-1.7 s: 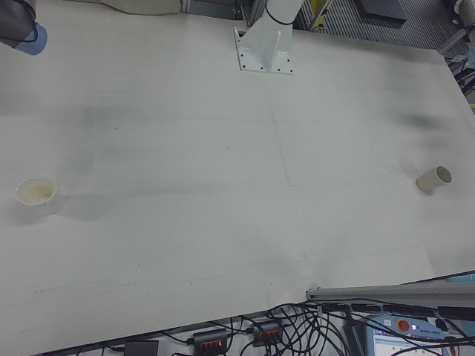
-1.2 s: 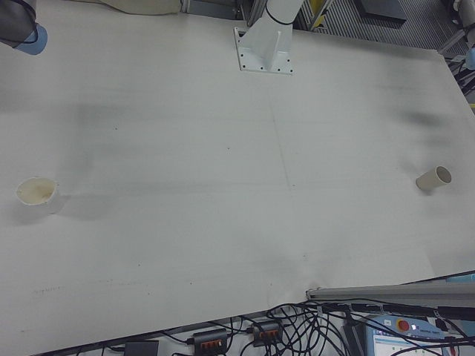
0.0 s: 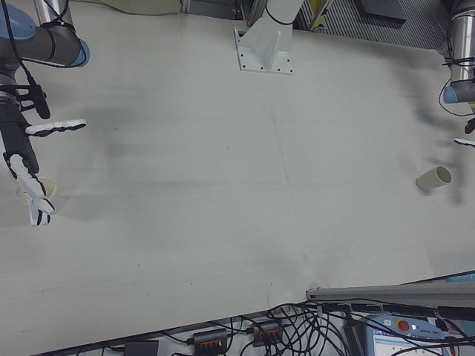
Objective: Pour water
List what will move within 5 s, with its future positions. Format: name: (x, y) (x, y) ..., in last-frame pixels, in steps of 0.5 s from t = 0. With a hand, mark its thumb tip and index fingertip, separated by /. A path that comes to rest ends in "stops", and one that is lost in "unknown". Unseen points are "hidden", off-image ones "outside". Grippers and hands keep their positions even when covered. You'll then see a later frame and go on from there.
left robot hand: (85, 123)/(53, 211) (78, 117)/(46, 216) (73, 112)/(39, 220) (73, 112)/(38, 220) (72, 112)/(36, 220) (71, 111)/(35, 220) (70, 111)/(34, 220) (67, 111)/(31, 219) (63, 111)/(26, 218) (56, 111)/(16, 219) outside
right robot hand: (455, 140)/(474, 191) (447, 147)/(468, 199) (440, 153)/(462, 205) (436, 156)/(466, 205) (432, 158)/(464, 205) (428, 158)/(457, 206) (424, 159)/(450, 207) (423, 160)/(440, 196) (422, 162)/(433, 187) (421, 167)/(433, 186) (424, 173)/(436, 185)

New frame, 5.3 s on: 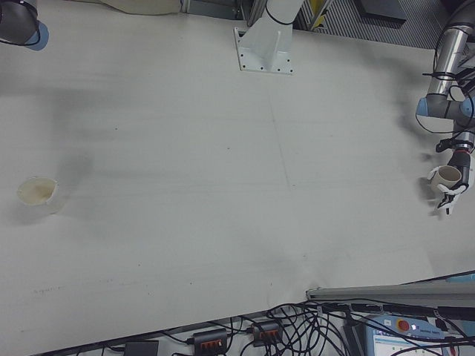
white paper cup: (40, 195) (40, 195) (40, 195) (40, 195) (44, 203) (52, 211) (56, 204) (48, 186) (30, 152) (151, 117) (230, 99)
beige cylindrical cup: (445, 179) (447, 178) (448, 177) (449, 177) (449, 177) (449, 177) (450, 177) (449, 175) (445, 170) (380, 156) (343, 147)
left robot hand: outside outside (16, 153)/(0, 234) (27, 164)/(2, 238) (52, 186)/(22, 244) (70, 196)/(51, 239) (75, 194)/(57, 227) (70, 181)/(56, 208) (56, 151)/(49, 178) (162, 96)/(178, 134) (233, 69)/(261, 112)
right robot hand: (428, 178)/(438, 185) (430, 177)/(439, 185) (431, 176)/(441, 184) (432, 175)/(442, 184) (432, 175)/(442, 184) (433, 175)/(443, 184) (433, 175)/(443, 184) (432, 173)/(442, 182) (428, 168)/(438, 177) (364, 153)/(368, 164) (328, 143)/(328, 154)

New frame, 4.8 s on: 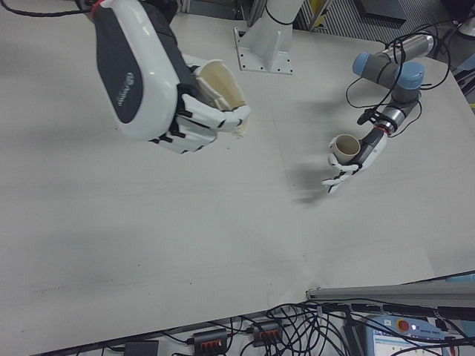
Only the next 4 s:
white paper cup: (217, 98) (245, 100) (273, 102) (295, 103) (163, 89) (55, 91) (30, 147) (4, 204) (55, 236)
beige cylindrical cup: (344, 149) (340, 145) (336, 141) (334, 138) (367, 148) (397, 157) (415, 157) (433, 157) (432, 159)
left robot hand: (220, 66)/(249, 110) (249, 73)/(276, 115) (278, 81)/(304, 120) (301, 87)/(324, 125) (183, 79)/(187, 122) (84, 85)/(74, 131) (54, 138)/(38, 177) (24, 190)/(3, 223) (25, 175)/(0, 236)
right robot hand: (330, 145)/(330, 156) (325, 141)/(325, 152) (321, 137)/(320, 147) (318, 133)/(316, 144) (352, 143)/(355, 153) (382, 151)/(389, 161) (401, 152)/(407, 162) (419, 153)/(426, 162) (419, 156)/(426, 165)

